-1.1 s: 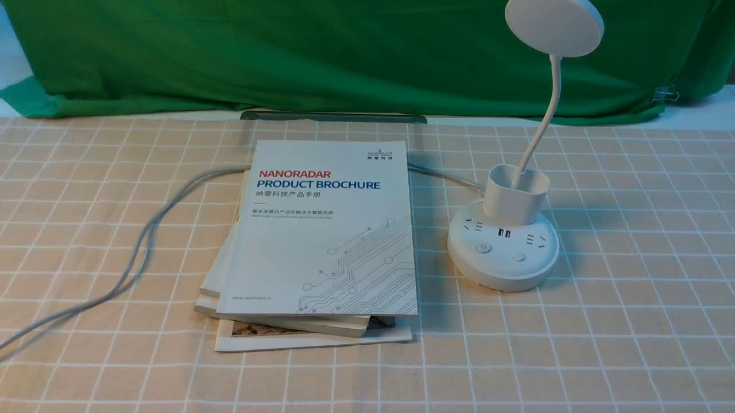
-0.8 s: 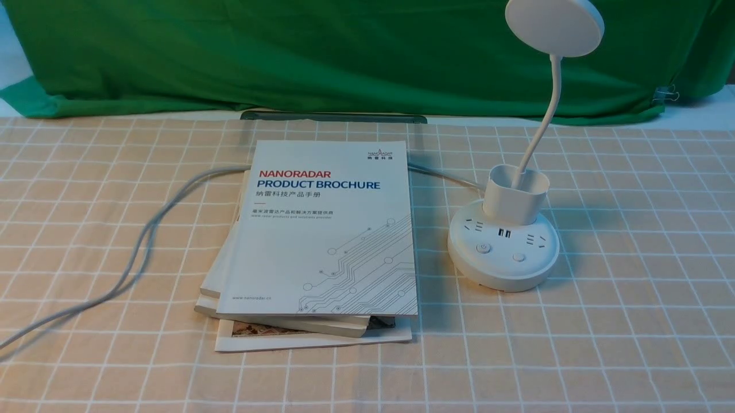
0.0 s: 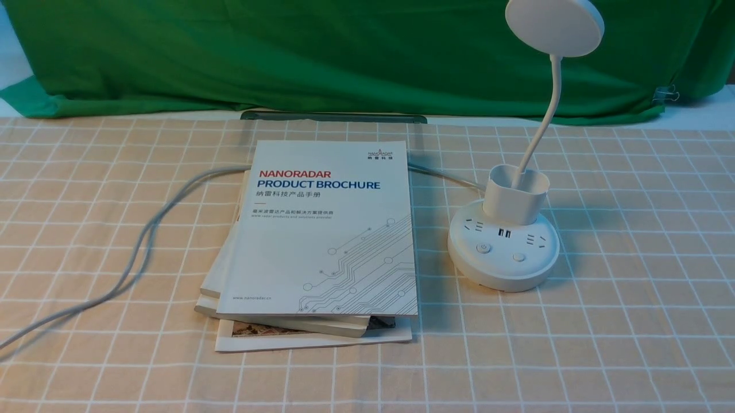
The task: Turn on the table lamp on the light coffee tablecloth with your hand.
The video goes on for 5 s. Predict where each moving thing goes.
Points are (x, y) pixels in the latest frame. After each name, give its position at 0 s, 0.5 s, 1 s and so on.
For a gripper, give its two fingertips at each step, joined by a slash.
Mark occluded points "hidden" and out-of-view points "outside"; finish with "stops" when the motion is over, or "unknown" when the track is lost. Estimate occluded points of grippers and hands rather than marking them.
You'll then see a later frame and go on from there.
robot's right gripper: outside outside outside outside (708, 238)/(712, 236) (565, 246)/(567, 244) (523, 246)/(525, 245) (519, 252)/(521, 251) (518, 245)/(521, 243) (514, 246)/(516, 245) (523, 232)/(525, 231)

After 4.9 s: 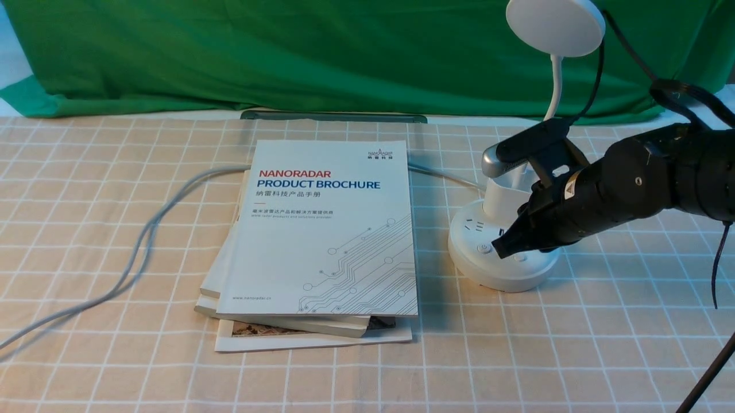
robot's right gripper: (522, 233)/(524, 232) (525, 251)/(527, 250) (524, 253)/(526, 251) (512, 246)/(514, 245) (611, 205)/(615, 203) outside outside outside outside stops

